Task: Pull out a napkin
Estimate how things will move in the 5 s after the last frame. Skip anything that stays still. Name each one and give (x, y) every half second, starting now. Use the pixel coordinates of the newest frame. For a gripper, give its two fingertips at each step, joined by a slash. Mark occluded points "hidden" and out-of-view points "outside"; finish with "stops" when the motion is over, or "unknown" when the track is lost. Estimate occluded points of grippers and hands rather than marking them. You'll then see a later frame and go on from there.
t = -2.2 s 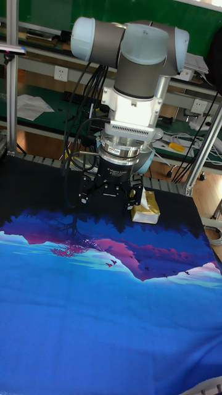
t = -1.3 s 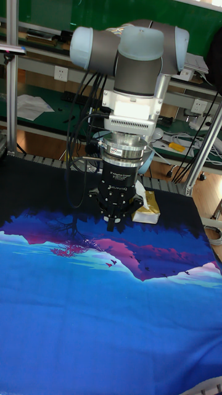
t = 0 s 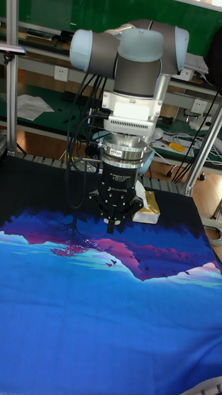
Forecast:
black two-finger gripper: (109, 233)/(112, 233) (108, 233)/(112, 234) (108, 234)/(111, 234) (108, 234)/(111, 234) (108, 233)/(111, 233) (107, 232)/(110, 232) (106, 232)/(110, 232) (105, 233)/(109, 233) (110, 233)/(113, 233) (118, 232)/(121, 232) (126, 231)/(129, 232)

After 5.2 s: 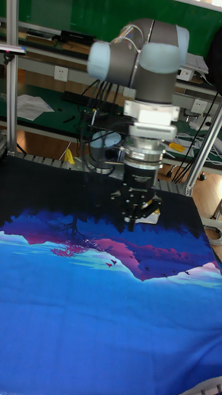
black two-finger gripper: (129, 231)/(133, 231) (143, 225)/(146, 226) (147, 224)/(150, 225) (146, 221)/(149, 221) (141, 212)/(143, 212) (135, 203)/(137, 203) (131, 199)/(133, 200) (129, 198)/(133, 198) (129, 196)/(137, 196) (129, 194)/(142, 194) (133, 195)/(142, 194)

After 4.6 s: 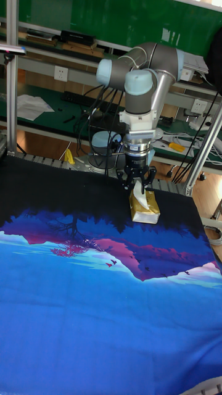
white napkin: (141, 195) (141, 196) (142, 196) (143, 197) (142, 198) (139, 198) (137, 198) (138, 195) (139, 193) (140, 190) (140, 188)
gold tissue pack: (145, 207) (145, 207) (145, 207) (145, 207) (144, 207) (142, 207) (139, 208) (138, 208) stops
black two-finger gripper: (129, 194)/(143, 194) (134, 195)/(141, 195) (137, 195)/(140, 195) (137, 195)/(140, 195) (136, 195)/(138, 195) (132, 195)/(134, 195) (130, 194)/(133, 194) (133, 190)/(135, 190) (135, 186)/(137, 186) (136, 182)/(138, 182) (137, 179)/(139, 179)

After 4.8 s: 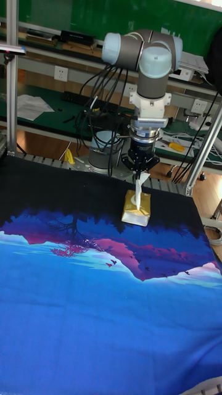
white napkin: (140, 188) (141, 187) (142, 187) (142, 186) (143, 181) (143, 174) (144, 167) (145, 166) (144, 179) (136, 194) (124, 210)
black two-finger gripper: (137, 179)/(139, 179) (138, 178)/(140, 178) (139, 177)/(141, 177) (140, 175)/(142, 176) (142, 170)/(144, 170) (141, 162)/(144, 162) (145, 153)/(147, 154) (149, 152)/(151, 153) (140, 168)/(142, 169) (131, 175)/(135, 176) (123, 176)/(128, 178)

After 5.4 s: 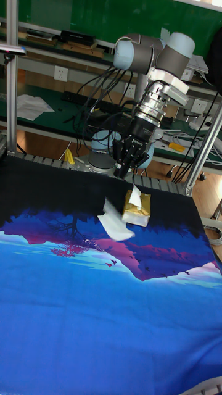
black two-finger gripper: (116, 176)/(123, 179) (121, 177)/(127, 179) (127, 179)/(131, 180) (131, 180)/(134, 181) (130, 185)/(133, 185) (129, 189)/(132, 190) (126, 192)/(129, 193) (122, 194)/(125, 195) (117, 197)/(120, 197) (114, 206)/(116, 206) (108, 210)/(111, 211)

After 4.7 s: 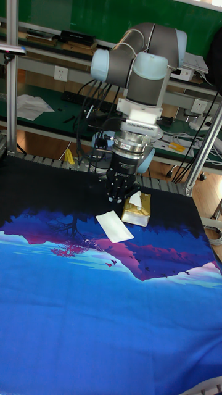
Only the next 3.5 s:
black two-finger gripper: (112, 209)/(115, 210) (106, 211)/(109, 212) (100, 213)/(103, 214) (97, 213)/(100, 213) (96, 211)/(99, 212) (95, 210)/(98, 210) (96, 209)/(99, 210) (96, 208)/(99, 209)

